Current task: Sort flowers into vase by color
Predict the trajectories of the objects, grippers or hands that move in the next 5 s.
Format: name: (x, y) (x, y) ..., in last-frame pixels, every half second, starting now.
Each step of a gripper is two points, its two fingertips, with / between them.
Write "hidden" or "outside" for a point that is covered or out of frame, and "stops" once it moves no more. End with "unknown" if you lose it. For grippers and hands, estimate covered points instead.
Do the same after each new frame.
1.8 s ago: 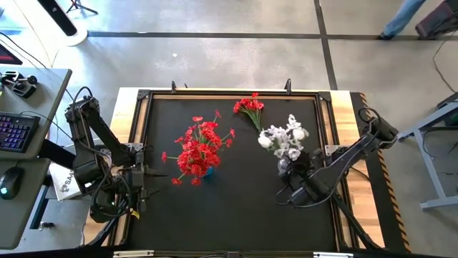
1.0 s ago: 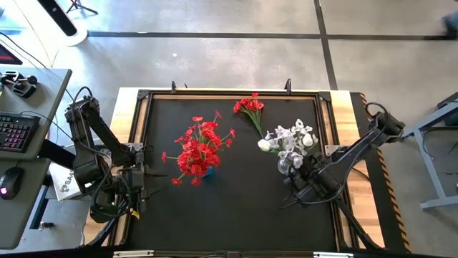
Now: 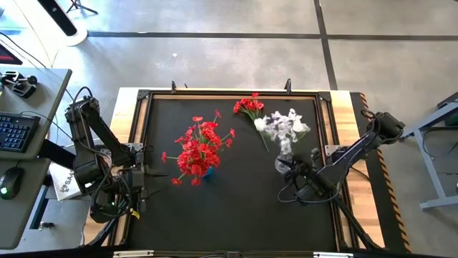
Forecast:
white flower bouquet: (283, 130) (297, 111) (304, 95) (283, 87) (290, 94) (299, 98) (311, 96) (308, 98) stops
clear glass vase: (284, 161) (290, 140) (293, 123) (288, 118) (290, 120) (293, 122) stops
left gripper: (168, 176)/(161, 190) (171, 170)/(166, 184) (173, 166)/(170, 179) (175, 166)/(174, 176) stops
right gripper: (277, 158)/(295, 152) (284, 137)/(299, 132) (289, 119)/(301, 116) (283, 115)/(295, 112) (286, 116)/(297, 113) (289, 118)/(300, 115) (292, 119)/(306, 115) (290, 121)/(307, 117) (279, 129)/(294, 124) (269, 137)/(281, 130) (265, 140)/(276, 134)

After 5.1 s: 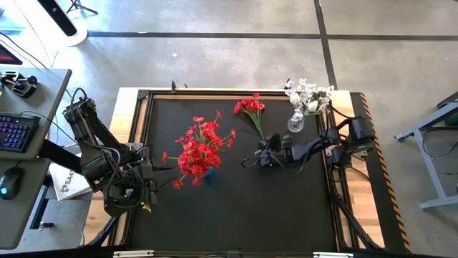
small red flower bunch: (253, 115) (251, 118) (251, 118) (251, 118) (250, 118) (249, 118) (249, 118) (248, 118) (245, 118) (240, 131) (248, 151)
left gripper: (176, 167)/(176, 178) (174, 172)/(175, 182) (169, 172)/(169, 183) (164, 173)/(163, 184) (162, 171)/(160, 183) (164, 166)/(164, 178) (166, 168)/(166, 179) (168, 173)/(167, 183) (168, 173)/(167, 184) (165, 178)/(162, 190) (156, 199)/(161, 216)
right gripper: (265, 140)/(276, 134) (258, 159)/(268, 156) (253, 146)/(264, 143) (249, 134)/(259, 130) (247, 132)/(258, 128) (251, 147)/(260, 143) (249, 134)/(261, 129) (245, 117)/(258, 111) (244, 120)/(250, 117) (243, 133)/(247, 130) (257, 164)/(261, 161)

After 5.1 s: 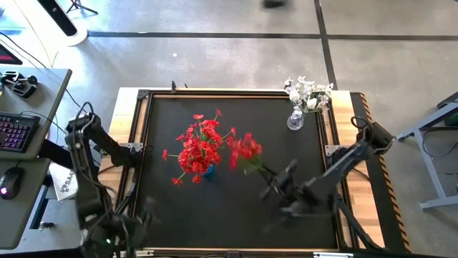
small red flower bunch: (250, 156) (240, 209) (234, 240) (226, 232) (224, 234) (219, 231) (213, 224) (193, 200) (205, 191) (212, 191) (218, 191)
left gripper: (155, 204)/(161, 221) (187, 216)/(190, 234) (215, 213)/(213, 228) (232, 205)/(223, 216) (233, 209)/(229, 214) (223, 212)/(221, 215) (208, 214)/(207, 217) (198, 194)/(198, 197) (207, 188)/(206, 191) (207, 185)/(208, 189) (208, 183)/(209, 188)
right gripper: (260, 171)/(264, 168) (250, 206)/(252, 206) (235, 224)/(237, 227) (229, 214)/(231, 217) (226, 215)/(229, 218) (227, 216)/(232, 225) (230, 217)/(238, 231) (221, 193)/(223, 208) (213, 178)/(215, 192) (213, 180)/(215, 190) (213, 182)/(214, 188)

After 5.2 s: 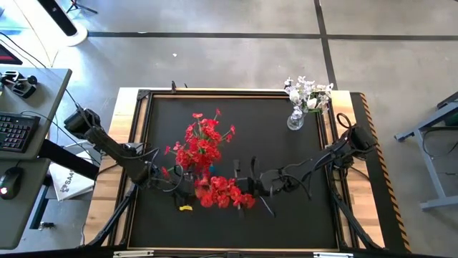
small red flower bunch: (221, 191) (218, 178) (214, 165) (212, 158) (210, 166) (206, 162) (206, 163) (206, 164) stops
left gripper: (208, 182)/(210, 188) (196, 185)/(196, 192) (183, 187)/(183, 196) (176, 189)/(175, 199) (176, 193)/(175, 203) (176, 193)/(175, 203) (176, 193)/(175, 203) (175, 193)/(174, 203) (175, 193)/(174, 203) (179, 187)/(178, 197) (183, 182)/(182, 191)
right gripper: (213, 183)/(214, 188) (211, 173)/(212, 177) (209, 162)/(210, 166) (208, 158)/(208, 161) (208, 164)/(207, 168) (205, 162)/(205, 166) (206, 161)/(206, 166) (207, 159)/(207, 167) (208, 158)/(208, 167) (220, 164)/(219, 175) (231, 170)/(231, 183)

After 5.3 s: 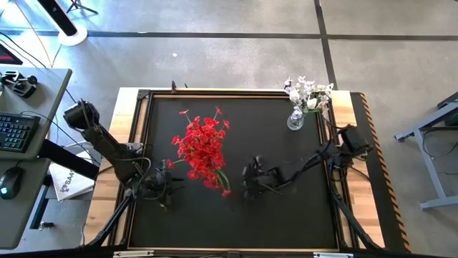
small red flower bunch: (209, 166) (208, 166) (208, 166) (208, 166) (207, 168) (210, 159) (224, 146) (240, 155) (243, 160) stops
large red flower bouquet: (201, 143) (201, 143) (201, 143) (201, 143) (200, 145) (205, 137) (223, 126) (239, 132) (242, 136) stops
blue vase: (206, 166) (206, 166) (206, 166) (206, 166) (206, 166) (216, 163) (233, 158) (241, 161) stops
left gripper: (185, 178)/(185, 188) (188, 175)/(187, 183) (191, 172)/(190, 180) (195, 167)/(194, 176) (196, 164)/(196, 172) (195, 163)/(195, 171) (195, 161)/(195, 168) (195, 154)/(197, 161) (196, 155)/(198, 161) (198, 155)/(200, 160) (202, 150)/(203, 156)
right gripper: (238, 174)/(238, 188) (225, 164)/(226, 182) (217, 155)/(217, 176) (208, 155)/(208, 175) (202, 157)/(203, 173) (212, 154)/(213, 167) (230, 149)/(232, 163) (239, 152)/(238, 166) (242, 153)/(241, 168) (248, 155)/(247, 170) (262, 157)/(262, 169)

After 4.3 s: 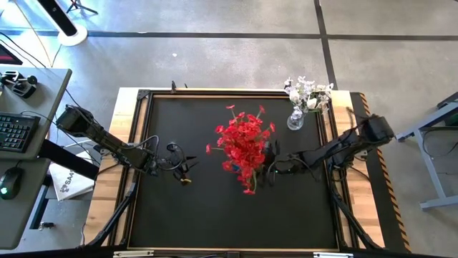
left gripper: (197, 157)/(199, 162) (200, 152)/(202, 158) (204, 147)/(204, 154) (202, 138)/(202, 145) (194, 126)/(194, 132) (190, 131)/(189, 135) (186, 136)/(185, 139) stops
right gripper: (242, 154)/(241, 170) (256, 156)/(256, 169) (271, 158)/(271, 169) (281, 159)/(282, 168) (283, 159)/(285, 167) (282, 155)/(284, 164) (281, 152)/(282, 160) (283, 152)/(284, 159) (287, 153)/(287, 160) (291, 155)/(291, 161) (287, 145)/(287, 150)

